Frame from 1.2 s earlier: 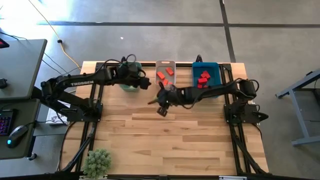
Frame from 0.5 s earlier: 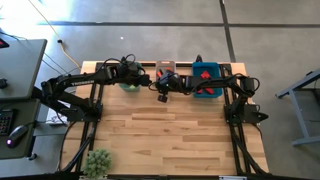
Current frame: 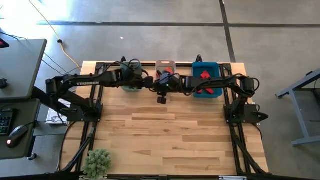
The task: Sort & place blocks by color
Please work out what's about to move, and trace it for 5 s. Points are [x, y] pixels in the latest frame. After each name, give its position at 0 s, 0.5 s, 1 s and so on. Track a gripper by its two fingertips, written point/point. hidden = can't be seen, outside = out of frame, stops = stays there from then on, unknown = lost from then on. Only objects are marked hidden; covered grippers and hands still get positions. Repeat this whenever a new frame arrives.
robot's left gripper: [149, 85]/[154, 85] [150, 86]/[155, 86] [151, 87]/[155, 88] [152, 85]/[155, 86] [154, 87]/[155, 87] [149, 84]/[150, 84] [135, 77]/[136, 78] [128, 71]/[130, 72] [128, 71]/[133, 73] [139, 73]/[142, 77] [138, 82]/[141, 86]
robot's right gripper: [154, 89]/[154, 86] [154, 89]/[155, 86] [154, 89]/[155, 86] [154, 90]/[155, 86] [154, 89]/[155, 86] [151, 89]/[154, 84] [151, 89]/[155, 84] [150, 91]/[154, 85] [150, 94]/[153, 88] [151, 96]/[154, 89] [165, 91]/[167, 84]

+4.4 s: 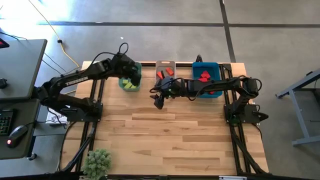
robot's left gripper: [138, 73]/[141, 75] [138, 80]/[141, 84] [134, 88]/[136, 92] [126, 91]/[128, 95] [121, 91]/[122, 95] [122, 96]/[122, 100] [122, 95]/[122, 99] stops
robot's right gripper: [150, 96]/[153, 90] [162, 92]/[164, 85] [175, 93]/[178, 87] [182, 92]/[185, 87] [185, 94]/[188, 89] [187, 97]/[189, 93] [194, 98]/[196, 93] [200, 99]/[201, 93] [201, 103]/[202, 97] stops

